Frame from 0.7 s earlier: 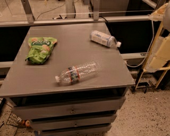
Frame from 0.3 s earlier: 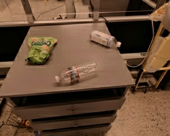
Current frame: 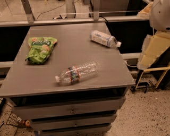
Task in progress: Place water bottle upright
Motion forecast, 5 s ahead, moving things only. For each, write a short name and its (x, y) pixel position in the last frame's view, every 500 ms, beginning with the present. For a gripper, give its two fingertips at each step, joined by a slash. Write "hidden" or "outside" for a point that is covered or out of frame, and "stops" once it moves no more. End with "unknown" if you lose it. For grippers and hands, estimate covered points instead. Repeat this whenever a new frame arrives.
clear water bottle with red-edged label: (78, 73) (78, 73) (78, 73) (78, 73) (78, 73) (77, 72) (77, 71) (77, 70) (76, 64) (77, 56) (78, 50)
robot gripper with yellow fingers: (140, 68)/(137, 16) (118, 67)/(104, 22) (101, 70)/(82, 33) (89, 76)/(68, 45) (84, 83)/(65, 52) (82, 86)/(66, 58) (79, 83)/(69, 62) (77, 80)/(72, 67) (76, 73)/(74, 62) (74, 64)/(74, 54) (72, 55)/(73, 46)

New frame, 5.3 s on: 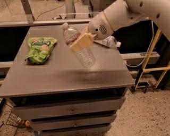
clear water bottle with red-edged label: (79, 46) (77, 42) (77, 42) (76, 44) (76, 46) (76, 48) (77, 50) (77, 52) stops
robot gripper with yellow fingers: (71, 49)/(72, 42) (70, 45)/(71, 38) (70, 46)/(71, 38) (70, 48)/(71, 40) (71, 50)/(72, 42) (71, 53)/(73, 45) (72, 55)/(73, 46) (72, 57)/(73, 48) (71, 57)/(73, 48) (70, 58)/(72, 48) (72, 68)/(75, 39)

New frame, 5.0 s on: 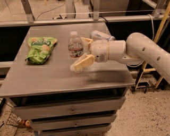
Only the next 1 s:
robot gripper with yellow fingers: (72, 68)/(75, 39) (76, 68)/(79, 38) (86, 66)/(90, 38)

